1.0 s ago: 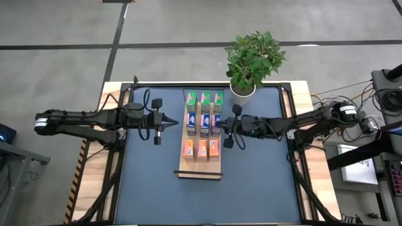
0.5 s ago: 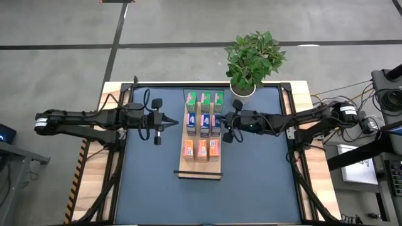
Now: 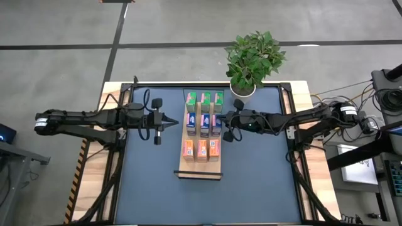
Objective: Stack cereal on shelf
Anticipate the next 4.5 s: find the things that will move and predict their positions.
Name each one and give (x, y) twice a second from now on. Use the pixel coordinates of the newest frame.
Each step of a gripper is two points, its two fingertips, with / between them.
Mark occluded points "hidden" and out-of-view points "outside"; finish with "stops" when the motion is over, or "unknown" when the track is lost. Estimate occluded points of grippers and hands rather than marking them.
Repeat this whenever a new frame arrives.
robot's left gripper: (178, 122)/(178, 122) (178, 122)/(178, 122) (178, 122)/(178, 122) (178, 122)/(178, 122) (173, 131)/(173, 131) (165, 129)/(165, 129) (166, 129)/(166, 129) (166, 131)/(166, 131) stops
robot's right gripper: (216, 116)/(216, 116) (217, 117)/(217, 117) (216, 115)/(216, 114) (216, 120)/(216, 120) (222, 127)/(222, 127) (238, 128)/(238, 128) (249, 124)/(249, 124) (252, 124)/(252, 124) (252, 123)/(252, 123) (257, 123)/(257, 123)

